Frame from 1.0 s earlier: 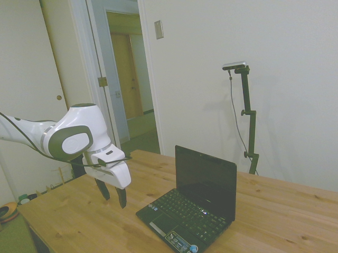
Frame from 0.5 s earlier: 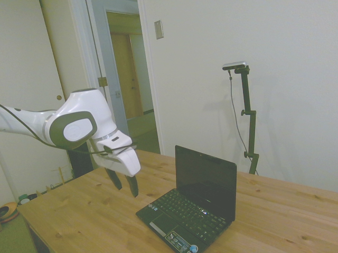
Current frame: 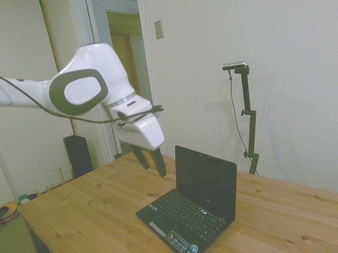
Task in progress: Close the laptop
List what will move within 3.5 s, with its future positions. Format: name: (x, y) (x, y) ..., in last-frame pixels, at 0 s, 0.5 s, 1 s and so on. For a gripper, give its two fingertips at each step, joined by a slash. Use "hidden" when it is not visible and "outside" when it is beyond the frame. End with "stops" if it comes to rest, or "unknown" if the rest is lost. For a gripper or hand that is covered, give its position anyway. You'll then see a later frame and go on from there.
black laptop: (192, 201) (192, 201) (192, 201) (192, 201) (192, 201) (191, 202) (183, 212) (184, 220)
gripper: (163, 172)/(149, 165) (225, 151)/(206, 146) (244, 142)/(225, 138) (234, 147)/(216, 143) (220, 149)/(208, 146) (199, 157)/(195, 155) (169, 181)/(168, 181) (158, 210)/(158, 210)

